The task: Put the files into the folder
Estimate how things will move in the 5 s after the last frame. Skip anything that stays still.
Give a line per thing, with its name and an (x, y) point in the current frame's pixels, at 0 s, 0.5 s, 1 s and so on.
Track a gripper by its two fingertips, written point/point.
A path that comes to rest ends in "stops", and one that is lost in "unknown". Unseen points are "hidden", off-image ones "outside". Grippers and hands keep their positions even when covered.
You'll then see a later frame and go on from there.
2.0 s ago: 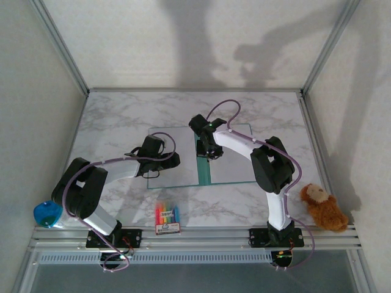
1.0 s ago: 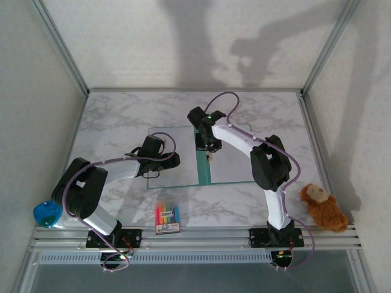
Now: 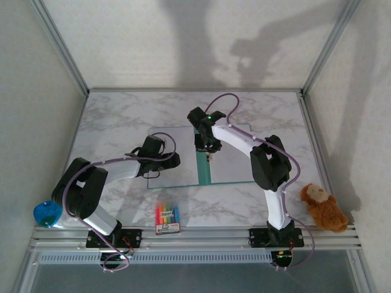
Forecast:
robot's right gripper: (205, 151)/(208, 151) (205, 151)/(209, 151) (205, 151)/(208, 151) (206, 151)/(208, 152) (206, 154)/(208, 154) (207, 157)/(209, 157) (208, 157)/(209, 158) (209, 158)/(210, 158) (209, 159)/(210, 159) (213, 160)/(214, 160) (214, 160)/(214, 160)

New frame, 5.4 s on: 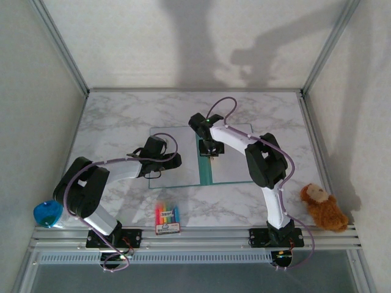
robot's right gripper: (213, 155)/(213, 155) (211, 150)/(213, 149) (207, 148)/(212, 149) (206, 150)/(210, 150) (207, 152)/(211, 153) (207, 152)/(211, 152) (207, 151)/(210, 151) (208, 151)/(210, 151) (208, 154)/(210, 154) stops

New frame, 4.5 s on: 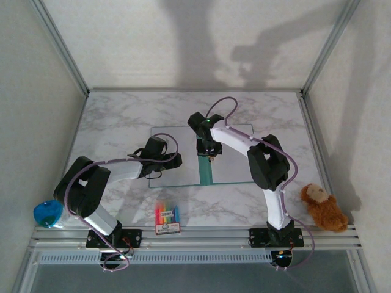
robot's left gripper: (166, 163)/(179, 160) (166, 163)/(179, 160) (166, 162)/(179, 160) (166, 162)/(179, 160) (166, 162)/(179, 160) (166, 162)/(179, 160) (166, 162)/(179, 160) (166, 162)/(179, 160) (165, 162)/(179, 160) (164, 154)/(182, 151) (155, 144)/(174, 139)
robot's right gripper: (209, 156)/(210, 156) (210, 157)/(211, 157) (210, 157)/(211, 157) (210, 159)/(211, 159) (212, 161)/(212, 161) (213, 162)/(213, 162) (213, 161)/(213, 161) (212, 159)/(213, 159) (211, 145)/(214, 145) (220, 139)/(231, 139) (224, 139)/(242, 138)

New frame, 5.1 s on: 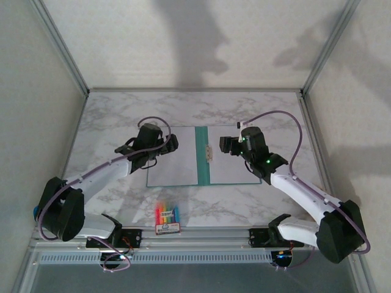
robot's left gripper: (153, 146)/(173, 140) (140, 168)/(159, 159) (143, 181)/(159, 170) (146, 185)/(160, 175) (144, 187)/(158, 177) (146, 187)/(155, 179) (146, 186)/(153, 180) (147, 183)/(153, 177) (149, 181)/(152, 176) (149, 179)/(151, 177) (149, 175)/(149, 175)
robot's right gripper: (224, 139)/(242, 138) (221, 143)/(239, 142) (220, 143)/(238, 143) stops

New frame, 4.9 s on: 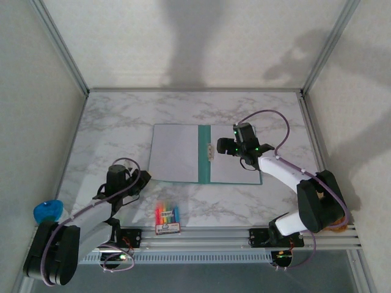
teal folder: (205, 154) (187, 142) (180, 138) (176, 135) (182, 138) (185, 134) (186, 136) (186, 138) stops
white paper sheets: (235, 155) (217, 144) (204, 141) (192, 141) (189, 140) (189, 139) (190, 139) (190, 139) hidden hidden hidden
robot's left gripper: (149, 175)/(150, 175) (138, 159)/(138, 159) (125, 140)/(125, 139) (132, 131)/(133, 131) (157, 131)/(157, 131) (188, 141)/(189, 141) (206, 149)/(206, 150) (206, 149)/(215, 151) (187, 123)/(205, 125) (106, 124)/(128, 114) (94, 147)/(114, 136)
robot's right gripper: (221, 144)/(239, 146) (222, 144)/(239, 146) (222, 144)/(239, 146) (222, 144)/(239, 146) (222, 144)/(239, 146) (222, 144)/(240, 146) (227, 144)/(245, 147) (227, 143)/(245, 146) (233, 138)/(254, 141) (245, 133)/(267, 136) (264, 136)/(285, 142)

